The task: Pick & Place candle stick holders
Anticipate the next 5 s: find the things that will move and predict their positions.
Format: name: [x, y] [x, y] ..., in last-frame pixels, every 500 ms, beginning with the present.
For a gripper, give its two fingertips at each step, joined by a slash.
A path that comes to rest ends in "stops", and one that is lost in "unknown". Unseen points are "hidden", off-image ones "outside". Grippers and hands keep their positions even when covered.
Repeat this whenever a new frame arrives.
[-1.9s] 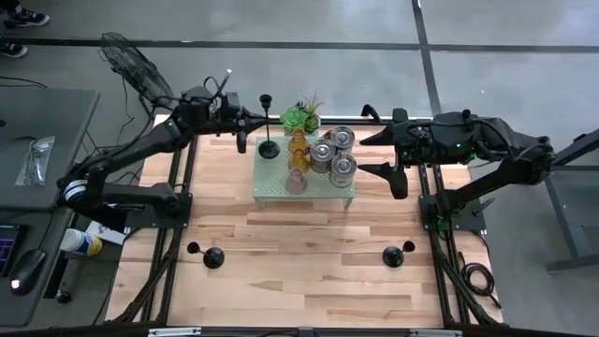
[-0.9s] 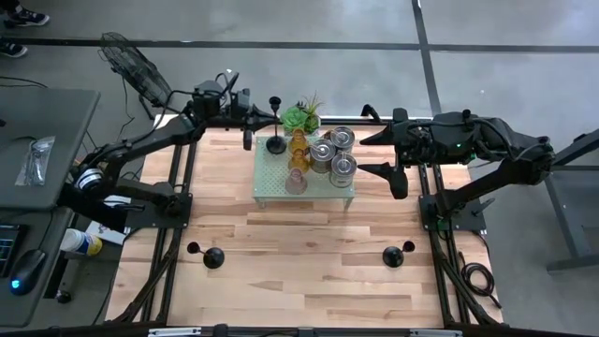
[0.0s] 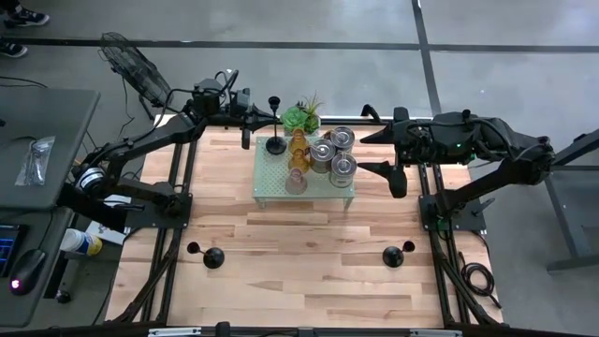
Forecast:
robot's left gripper: [277, 119]/[277, 119] [276, 119]/[276, 119] [276, 120]/[276, 120] [276, 119]/[276, 122] [276, 118]/[276, 126] [267, 115]/[268, 129] [245, 125]/[249, 138] [230, 132]/[234, 146] [229, 137]/[232, 150] stops
robot's right gripper: [358, 164]/[360, 143] [358, 164]/[360, 143] [358, 164]/[360, 143] [358, 164]/[360, 143] [358, 164]/[360, 142] [358, 160]/[361, 140] [358, 158]/[362, 137] [372, 181]/[376, 164] [391, 200]/[403, 194] [401, 230]/[419, 227] [402, 242]/[421, 241]

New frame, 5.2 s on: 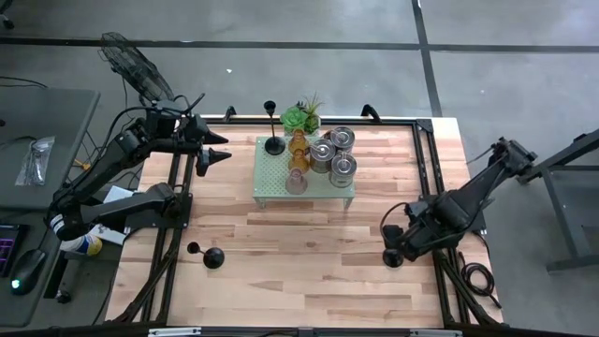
black candlestick holder: [398, 254] [398, 254] [398, 254] [399, 254] [387, 261] [349, 255] [320, 237] [311, 202] [302, 174] [300, 166] [300, 165]
robot's left gripper: [228, 142]/[231, 155] [228, 143]/[231, 156] [228, 143]/[231, 156] [228, 143]/[231, 156] [229, 146]/[231, 160] [231, 153]/[230, 167] [225, 148]/[221, 162] [203, 113]/[202, 131] [227, 106]/[224, 122] [283, 140]/[283, 162] [312, 148]/[315, 169]
robot's right gripper: [400, 247]/[418, 247] [398, 248]/[416, 248] [401, 247]/[413, 247] [403, 248]/[412, 248] [394, 257]/[401, 255] [362, 250]/[367, 247] [340, 231]/[342, 226] [333, 198]/[333, 192] [327, 172]/[327, 164] [324, 164]/[325, 156] [325, 166]/[326, 158]

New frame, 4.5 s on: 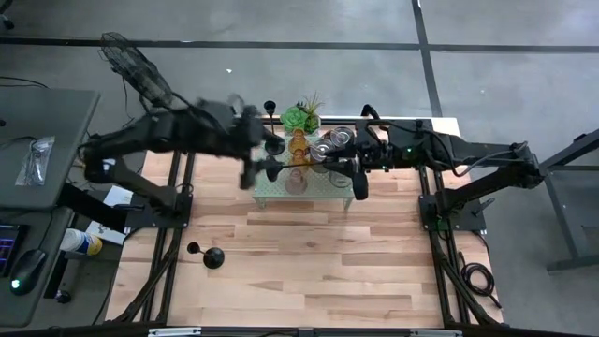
black candlestick holder: [300, 166] [300, 165] [300, 165] [300, 165] [300, 166] [285, 166] [266, 166] [250, 168] [248, 173] [255, 161] [262, 157]
robot's left gripper: [283, 140]/[283, 162] [312, 148]/[315, 169] [315, 155]/[316, 167] [316, 165]/[316, 166] [314, 166]/[314, 167] [293, 152]/[294, 153] [272, 140]/[272, 141] [259, 161]/[259, 162] [256, 167]/[256, 168] [261, 153]/[261, 154] [270, 152]/[270, 152]
robot's right gripper: [324, 164]/[325, 156] [325, 166]/[326, 158] [326, 167]/[326, 159] [325, 167]/[326, 159] [325, 168]/[326, 158] [341, 170]/[342, 156] [373, 157]/[373, 144] [373, 158]/[373, 146] [372, 158]/[373, 145] [366, 156]/[368, 144] [358, 156]/[361, 144]

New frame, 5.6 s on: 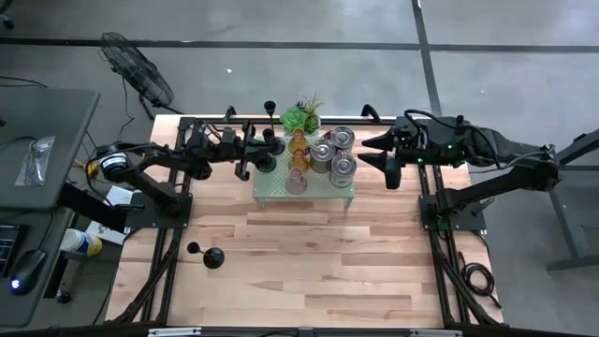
robot's left gripper: [273, 145]/[273, 146] [275, 145]/[275, 145] [276, 144]/[276, 144] [278, 144]/[278, 144] [281, 144]/[281, 144] [282, 145]/[282, 146] [282, 147]/[283, 149] [282, 147]/[283, 151] [283, 146]/[283, 156] [283, 148]/[283, 159] [277, 146]/[278, 157]

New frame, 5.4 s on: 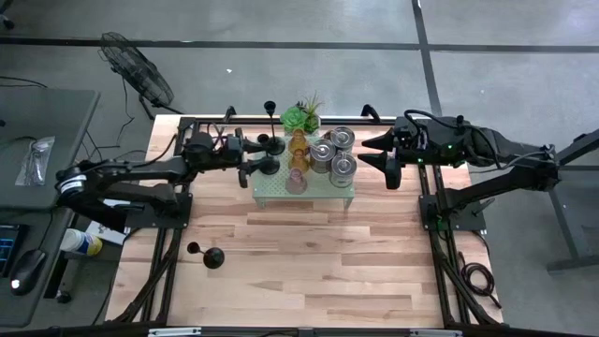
robot's left gripper: [270, 149]/[272, 160] [261, 150]/[263, 162] [239, 153]/[240, 165] [236, 158]/[236, 170] [236, 158]/[236, 170] [235, 156]/[236, 168] [221, 151]/[221, 162] [199, 171]/[200, 180] [200, 188]/[201, 195] [204, 195]/[209, 196] [190, 200]/[199, 203]
robot's right gripper: [358, 156]/[361, 145] [358, 157]/[361, 146] [365, 162]/[370, 152] [373, 174]/[371, 168] [399, 169]/[396, 160] [392, 175]/[389, 166] [379, 185]/[378, 176] stops

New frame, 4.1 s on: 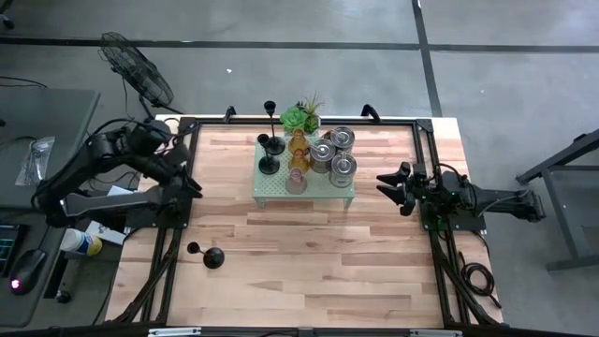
robot's left gripper: [202, 189]/[203, 196] [200, 197]/[206, 199] [191, 207]/[200, 212] [181, 238]/[187, 249] [175, 250]/[177, 264] [178, 243]/[177, 259] [185, 239]/[184, 261] [190, 237]/[195, 259] [187, 239]/[200, 255] [185, 243]/[204, 249] [190, 243]/[205, 247]

